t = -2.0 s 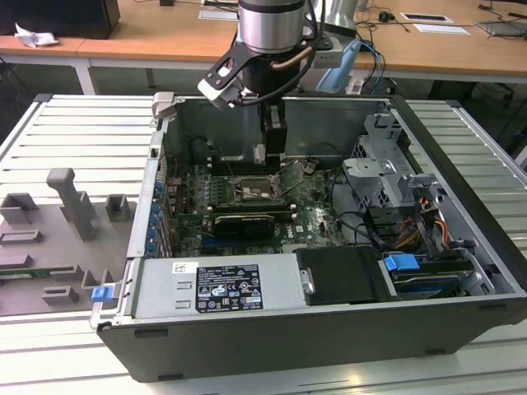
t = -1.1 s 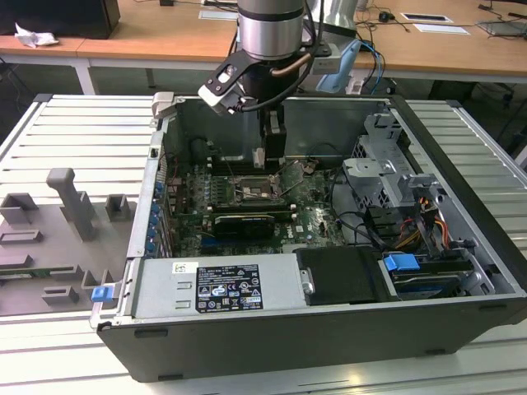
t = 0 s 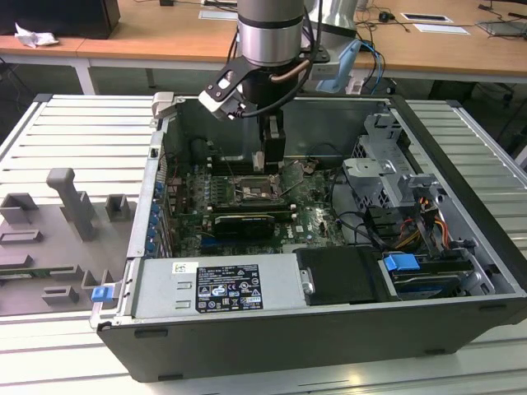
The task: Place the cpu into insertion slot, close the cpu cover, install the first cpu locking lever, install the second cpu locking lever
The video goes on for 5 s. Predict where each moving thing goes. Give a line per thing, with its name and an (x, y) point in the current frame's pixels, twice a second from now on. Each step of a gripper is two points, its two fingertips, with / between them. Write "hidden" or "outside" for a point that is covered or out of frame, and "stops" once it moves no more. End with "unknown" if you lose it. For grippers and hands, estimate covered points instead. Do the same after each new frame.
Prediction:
square silver CPU: (268, 162) (267, 164) (267, 166) (266, 168) (265, 171) (264, 174) (263, 177) (262, 181) (260, 182) (258, 184) (257, 185)
gripper: (271, 175)/(268, 157) (271, 177)/(268, 159) (270, 179)/(268, 160) (270, 180)/(267, 162) (269, 184)/(266, 166) (268, 187)/(265, 169) (266, 191)/(263, 173) (263, 195)/(260, 177) (261, 195)/(258, 178) (258, 197)/(256, 180) (257, 198)/(255, 181)

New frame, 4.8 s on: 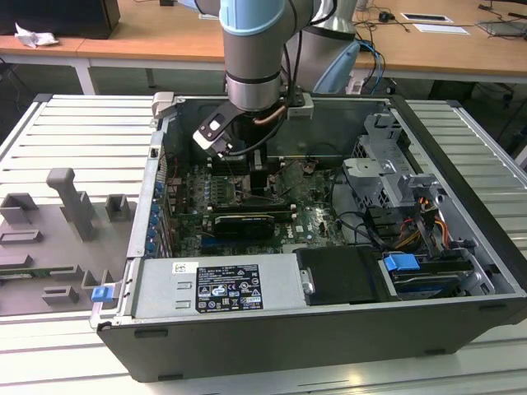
gripper: (258, 197)/(255, 180) (257, 199)/(255, 182) (257, 200)/(255, 183) (257, 202)/(255, 185) (257, 202)/(255, 182) (257, 200)/(255, 181) (258, 197)/(255, 178) (257, 195)/(256, 180) (257, 190)/(256, 186) (257, 187)/(257, 187) (257, 185)/(257, 184)

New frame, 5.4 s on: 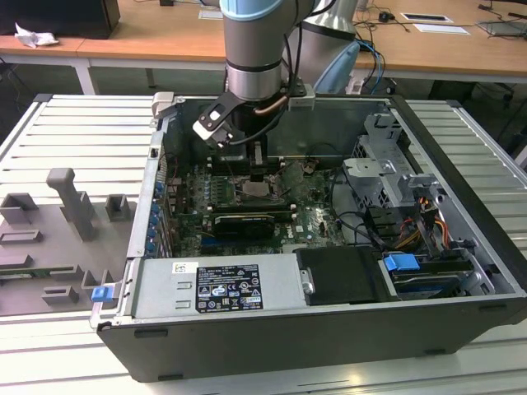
gripper: (257, 183)/(257, 183) (259, 182)/(259, 182) (259, 181)/(259, 181) (259, 180)/(259, 180) (259, 178)/(259, 178) (260, 176)/(259, 176) (260, 174)/(260, 174) (260, 172)/(260, 172) (260, 172)/(260, 172) (264, 172)/(264, 171) (266, 170)/(266, 170)

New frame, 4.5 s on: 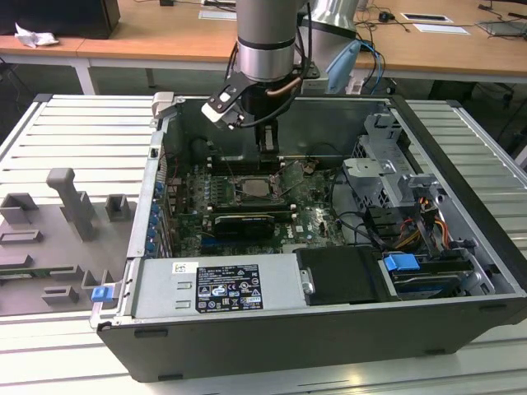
gripper: (264, 172)/(264, 171) (266, 170)/(266, 170) (267, 166)/(267, 166) (267, 164)/(267, 164) (269, 164)/(269, 163) (272, 164)/(272, 163) (276, 164)/(276, 163) (281, 164)/(281, 163) (286, 164)/(286, 163) (295, 163)/(295, 163) (303, 163)/(303, 163)

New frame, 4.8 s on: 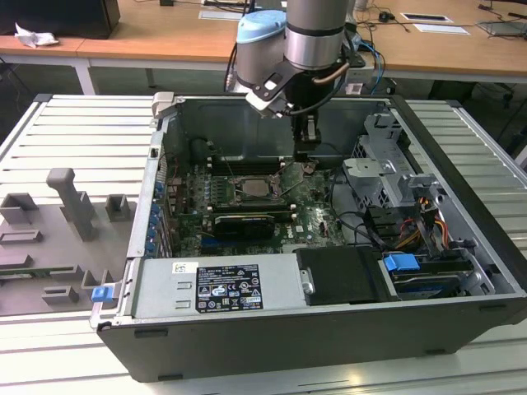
gripper: (300, 163)/(300, 163) (307, 164)/(307, 163) (310, 166)/(310, 166) (311, 169)/(310, 168) (313, 170)/(313, 170) (312, 173)/(312, 173) (305, 174)/(305, 174) (301, 174)/(301, 174) (299, 174)/(299, 174) stops

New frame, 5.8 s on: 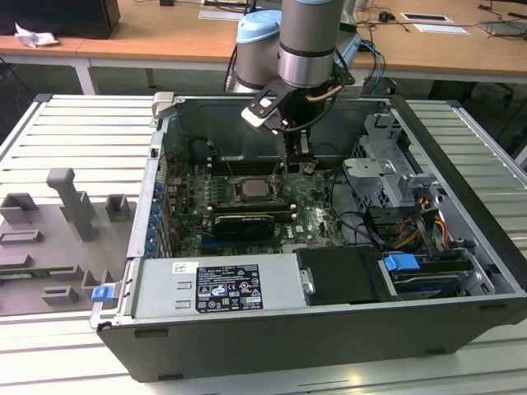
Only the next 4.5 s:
metal CPU socket cover: (278, 174) (277, 174) (277, 174) (276, 174) (273, 175) (267, 180) (261, 185) (256, 188) stops
gripper: (292, 174)/(292, 174) (290, 174)/(290, 174) (289, 174)/(289, 174) (288, 174)/(288, 174) (286, 174)/(286, 174) (284, 174)/(284, 174) (281, 174)/(281, 174) (279, 175)/(279, 175) (274, 177)/(274, 177) (265, 178)/(265, 178)

